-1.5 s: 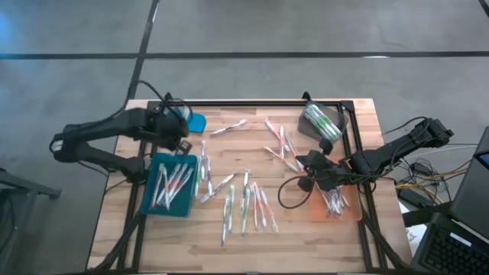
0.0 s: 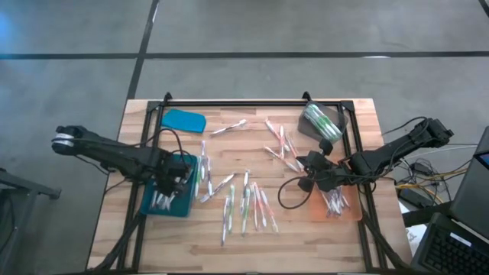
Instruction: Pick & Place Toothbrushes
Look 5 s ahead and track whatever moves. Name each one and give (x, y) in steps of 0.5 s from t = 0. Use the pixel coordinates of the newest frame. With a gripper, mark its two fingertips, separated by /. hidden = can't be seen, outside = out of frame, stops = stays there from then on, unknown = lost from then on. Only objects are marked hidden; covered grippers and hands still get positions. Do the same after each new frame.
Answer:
robot's left gripper: (167, 196)/(168, 196) (164, 196)/(170, 199) (168, 195)/(175, 199) (189, 156)/(195, 162) (224, 141)/(228, 149) (232, 133)/(236, 141) (218, 117)/(222, 124) (219, 121)/(222, 128) (224, 125)/(227, 133) (221, 123)/(225, 132) (219, 127)/(223, 136)

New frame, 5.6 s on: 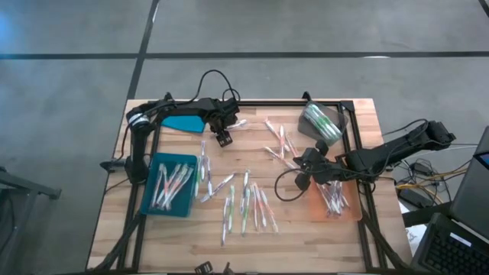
wrapped pink toothbrush: (229, 128) (229, 128) (228, 132) (238, 126) (248, 123) (252, 132) (254, 148) (260, 161) (269, 167) (274, 172) (275, 171)
robot's left gripper: (219, 133)/(222, 140) (220, 136)/(221, 139) (218, 136)/(219, 137) (228, 125)/(229, 126) (241, 129)/(242, 130) (250, 140)/(250, 142) (252, 153)/(252, 155) (259, 163)/(259, 165) (275, 171)/(275, 172) (281, 174)/(281, 175) (281, 173)/(281, 175)
robot's right gripper: (293, 160)/(293, 160) (293, 160)/(293, 160) (293, 160)/(293, 160) (293, 160)/(293, 160) (293, 160)/(293, 160) (293, 159)/(293, 159) (282, 161)/(282, 161) (278, 169)/(279, 164) (278, 176)/(279, 165) (278, 175)/(279, 166) (278, 171)/(279, 170)

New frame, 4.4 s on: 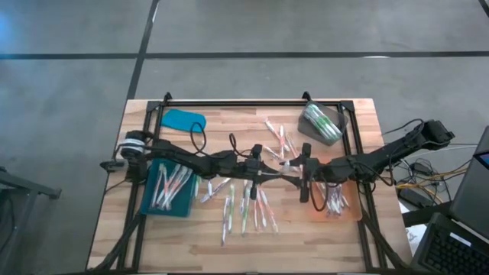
wrapped pink toothbrush: (274, 172) (275, 171) (276, 171) (277, 170) (279, 170) (281, 170) (291, 161) (304, 151) (317, 159) (325, 174) (327, 186)
robot's left gripper: (281, 174)/(281, 176) (281, 173)/(281, 175) (281, 173)/(281, 175) (281, 168)/(281, 179) (276, 164)/(277, 175) (248, 140)/(253, 149) (219, 130)/(227, 137) stops
robot's right gripper: (278, 175)/(279, 165) (278, 171)/(279, 170) (278, 171)/(279, 170) (279, 171)/(279, 170) (279, 171)/(279, 170) (279, 171)/(279, 170) (279, 168)/(279, 167) (304, 160)/(304, 159) (323, 172)/(323, 172) (336, 179)/(336, 179) (341, 186)/(342, 185)

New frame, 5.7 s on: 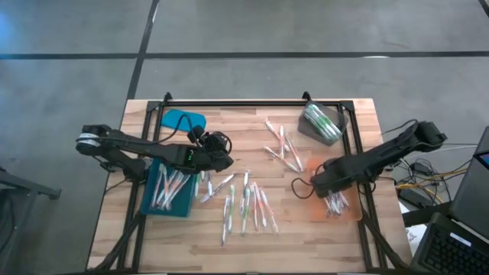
robot's left gripper: (220, 133)/(227, 140) (220, 133)/(227, 140) (221, 135)/(228, 142) (245, 161)/(246, 171) (239, 179)/(239, 188) (229, 191)/(231, 200) (227, 187)/(232, 194) (227, 190)/(232, 197) (233, 192)/(236, 196) (235, 193)/(235, 193) (237, 190)/(237, 190)
robot's right gripper: (338, 188)/(339, 188) (332, 196)/(333, 196) (330, 199)/(336, 196) (322, 189)/(329, 185) (304, 162)/(309, 158) (299, 159)/(302, 155) stops

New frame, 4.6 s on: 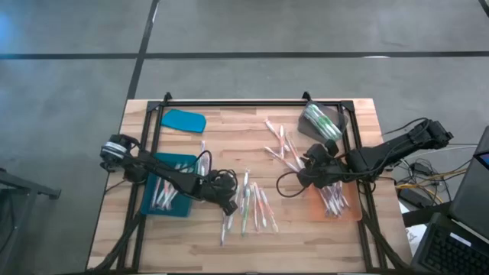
wrapped green toothbrush: (234, 208) (236, 202) (240, 195) (243, 191) (244, 190) (244, 190) (246, 188) (247, 187) (261, 168) (286, 140) (300, 129)
robot's left gripper: (235, 193)/(235, 193) (238, 188)/(238, 188) (241, 182)/(241, 182) (244, 178)/(244, 178) (245, 177)/(245, 177) (245, 177)/(245, 177) (245, 177)/(245, 177) (244, 176)/(245, 180) (238, 167)/(242, 179) (244, 164)/(248, 176) (252, 167)/(251, 179)
robot's right gripper: (301, 158)/(303, 156) (300, 158)/(302, 156) (284, 168)/(286, 164) (273, 181)/(275, 175) (250, 190)/(253, 182) (243, 185)/(246, 178) (244, 177)/(245, 176) (244, 177)/(244, 176) (257, 162)/(257, 161) (283, 136)/(283, 136) (311, 115)/(311, 115)

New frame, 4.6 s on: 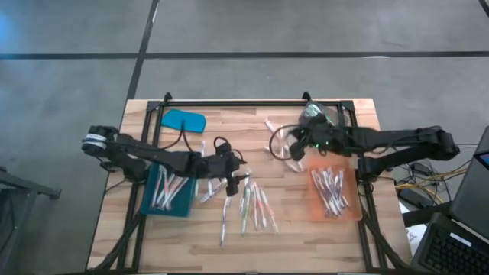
wrapped green toothbrush: (292, 134) (302, 128) (311, 121) (319, 120) (320, 124) (322, 128) stops
robot's right gripper: (289, 131)/(289, 131) (316, 113)/(316, 113) (321, 111)/(321, 111) (323, 113)/(323, 113) (319, 118)/(320, 118) (321, 119)/(322, 119) (318, 121)/(321, 118) (312, 117)/(317, 112) (302, 127)/(302, 126) (298, 141)/(298, 141) (302, 141)/(302, 141)

